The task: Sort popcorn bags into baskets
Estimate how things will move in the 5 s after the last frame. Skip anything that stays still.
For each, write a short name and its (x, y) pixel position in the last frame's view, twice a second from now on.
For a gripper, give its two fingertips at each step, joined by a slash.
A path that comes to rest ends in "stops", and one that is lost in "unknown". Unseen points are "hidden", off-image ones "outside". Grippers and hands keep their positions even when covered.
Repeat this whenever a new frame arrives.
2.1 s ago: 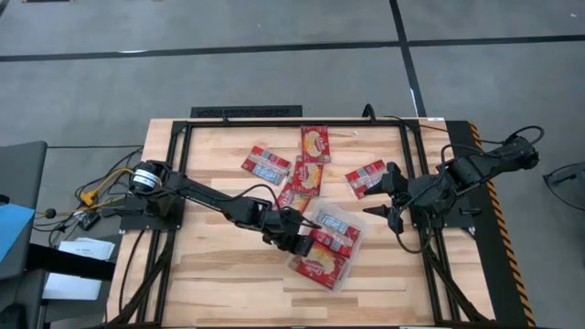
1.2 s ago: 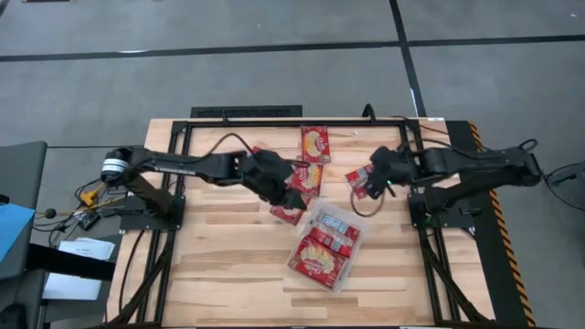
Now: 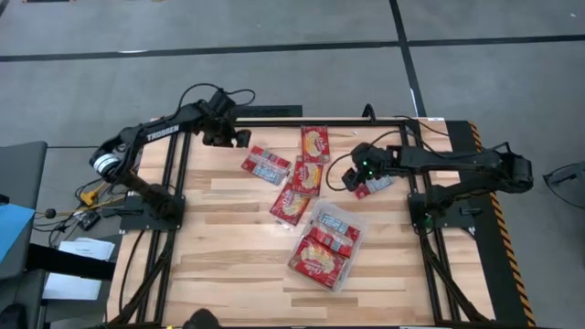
red and blue popcorn bag: (266, 165) (266, 165) (268, 166) (271, 168) (271, 163) (268, 154) (279, 161) (299, 178) (315, 198) (325, 213) (330, 221)
robot's left gripper: (236, 145)/(249, 146) (243, 155)/(255, 157) (254, 159)/(262, 160) (258, 163)/(261, 163) (260, 159)/(260, 159) (259, 144)/(259, 144) (266, 144)/(266, 144) (288, 169)/(288, 169) (310, 193)/(310, 193) (320, 207)/(320, 207) (326, 213)/(326, 213)
robot's right gripper: (344, 174)/(355, 167) (331, 173)/(340, 166) (320, 182)/(329, 175) (318, 182)/(327, 174) (319, 178)/(328, 171) (329, 152)/(338, 147) (336, 145)/(345, 140) (343, 141)/(354, 136) (348, 140)/(359, 135) stops

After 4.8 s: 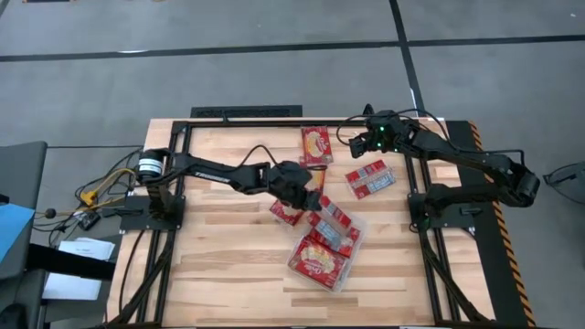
red and blue popcorn bag: (328, 218) (332, 227) (331, 228) stops
robot's left gripper: (322, 209)/(322, 209) (325, 215)/(325, 215) (325, 216)/(325, 216) (320, 217)/(321, 217) (320, 217)/(326, 218) (316, 219)/(324, 221) (317, 213)/(325, 215) (308, 213)/(316, 218) (280, 192)/(289, 200) (268, 185)/(278, 194) (268, 190)/(278, 198)
robot's right gripper: (348, 140)/(359, 135) (348, 140)/(360, 135) (348, 140)/(360, 135) (348, 140)/(360, 135) (348, 140)/(360, 135) (340, 153)/(350, 145) (332, 170)/(340, 158) (332, 200)/(337, 186) (320, 215)/(322, 207) (324, 225)/(324, 222) (333, 214)/(334, 211)

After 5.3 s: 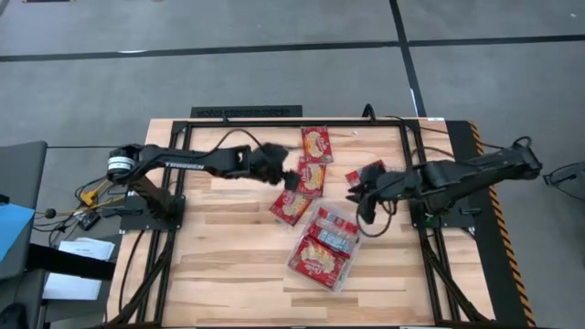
red and yellow popcorn bag: (310, 177) (310, 177) (314, 178) (311, 177) (309, 175) (307, 179) (310, 207) (325, 236) (328, 249) (328, 259) (327, 263)
robot's left gripper: (291, 174)/(301, 179) (292, 162)/(305, 164) (305, 171)/(317, 171) (310, 176)/(310, 176) (306, 167)/(306, 167) (298, 162)/(298, 162) (293, 200)/(293, 200) (312, 236)/(312, 236) (323, 250)/(323, 250) (320, 268)/(320, 268) (317, 264)/(317, 264)
robot's right gripper: (346, 198)/(348, 191) (352, 187)/(359, 175) (354, 185)/(361, 173) (355, 181)/(362, 169) (354, 180)/(362, 168) (351, 180)/(359, 169) (349, 186)/(356, 174) (350, 193)/(356, 180) (351, 199)/(356, 185) stops

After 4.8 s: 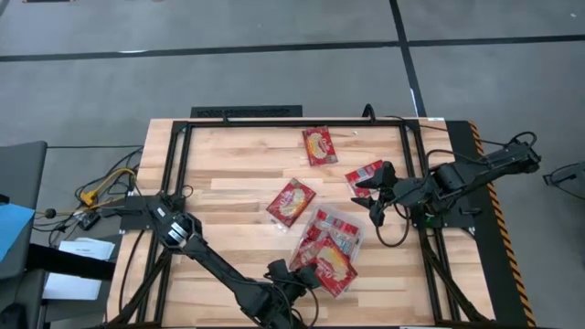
robot's left gripper: (318, 266)/(318, 266) (316, 259)/(316, 259) (312, 258)/(312, 258) (310, 260)/(310, 260) (312, 266)/(313, 266) (308, 273)/(315, 272) (304, 300)/(312, 299) (304, 303)/(312, 302) (304, 303)/(312, 302) (304, 300)/(312, 299) (264, 223)/(276, 225)
robot's right gripper: (351, 200)/(356, 185) (351, 200)/(356, 186) (351, 200)/(356, 186) (351, 200)/(356, 186) (351, 200)/(356, 186) (352, 204)/(356, 189) (339, 226)/(342, 213) (332, 241)/(333, 240) (328, 252)/(329, 251) (329, 255)/(329, 252) (335, 231)/(335, 225)

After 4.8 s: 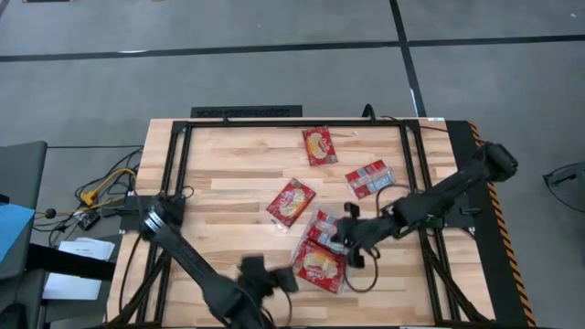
red and yellow popcorn bag: (291, 203) (291, 203) (291, 203) (291, 204) (295, 207) (300, 210) (279, 203) (282, 206) (303, 230) (307, 242) (310, 253)
robot's left gripper: (284, 268)/(294, 268) (258, 178)/(275, 187) (280, 173)/(293, 183) (283, 184)/(294, 191) (289, 198)/(296, 203) (293, 203)/(293, 203) (275, 187)/(275, 187) (270, 199)/(270, 199) (290, 231)/(290, 231) (309, 253)/(309, 253) (289, 220)/(289, 220)
robot's right gripper: (331, 243)/(331, 239) (338, 222)/(339, 209) (342, 217)/(346, 201) (343, 217)/(347, 201) (343, 215)/(347, 200) (343, 215)/(347, 200) (343, 215)/(347, 200) (343, 217)/(347, 202) (345, 224)/(347, 208) (346, 227)/(348, 211) (345, 232)/(346, 215)

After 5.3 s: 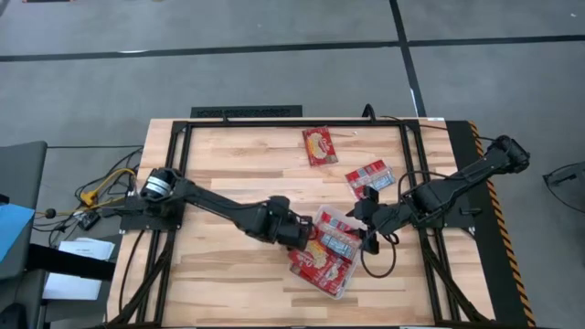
red and yellow popcorn bag: (312, 257) (321, 267) (325, 272) stops
robot's left gripper: (293, 218)/(293, 218) (300, 245)/(300, 245) (298, 259)/(298, 259) (302, 261)/(302, 261) (295, 258)/(295, 258) stops
robot's right gripper: (345, 233)/(347, 216) (347, 237)/(347, 220) (348, 240)/(348, 222) (348, 253)/(346, 235) (335, 273)/(332, 255) (342, 282)/(339, 265) (337, 271)/(335, 253) (322, 253)/(322, 241) (327, 268)/(325, 259) (321, 255)/(320, 248) (317, 250)/(317, 244)

